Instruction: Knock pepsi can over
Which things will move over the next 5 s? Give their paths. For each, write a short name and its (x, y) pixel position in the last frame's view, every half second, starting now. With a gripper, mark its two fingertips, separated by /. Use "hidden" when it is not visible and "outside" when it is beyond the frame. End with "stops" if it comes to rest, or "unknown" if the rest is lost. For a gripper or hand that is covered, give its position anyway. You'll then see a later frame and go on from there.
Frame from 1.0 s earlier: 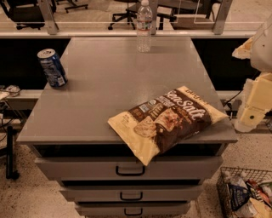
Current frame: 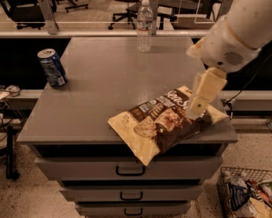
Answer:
blue pepsi can: (53, 69) (53, 69) (53, 69) (53, 69) (53, 69) (53, 69) (53, 69) (51, 69) (50, 69) (58, 66) (73, 63)
robot gripper with yellow fingers: (192, 116)/(190, 107) (145, 108)/(145, 100) (122, 103)/(122, 95) (88, 101)/(90, 92) (61, 97)/(63, 87) (42, 93)/(45, 83) (37, 92)/(41, 81) (38, 86)/(42, 75) (38, 80)/(44, 68) (48, 76)/(52, 67) (66, 74)/(68, 65)

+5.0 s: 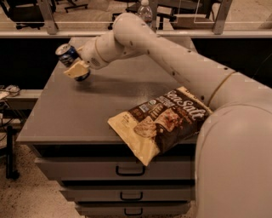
blue pepsi can: (73, 63) (88, 63) (102, 66) (106, 66) (103, 65) (98, 77) (95, 84) stops
robot gripper with yellow fingers: (66, 74)/(68, 65) (84, 76)/(86, 67) (102, 79)/(102, 69) (107, 79)/(107, 69) (106, 79)/(106, 69) (103, 82)/(102, 71) (102, 86)/(99, 72) (102, 87)/(100, 73) (107, 87)/(106, 75) (115, 84)/(114, 73) (134, 80)/(133, 69)

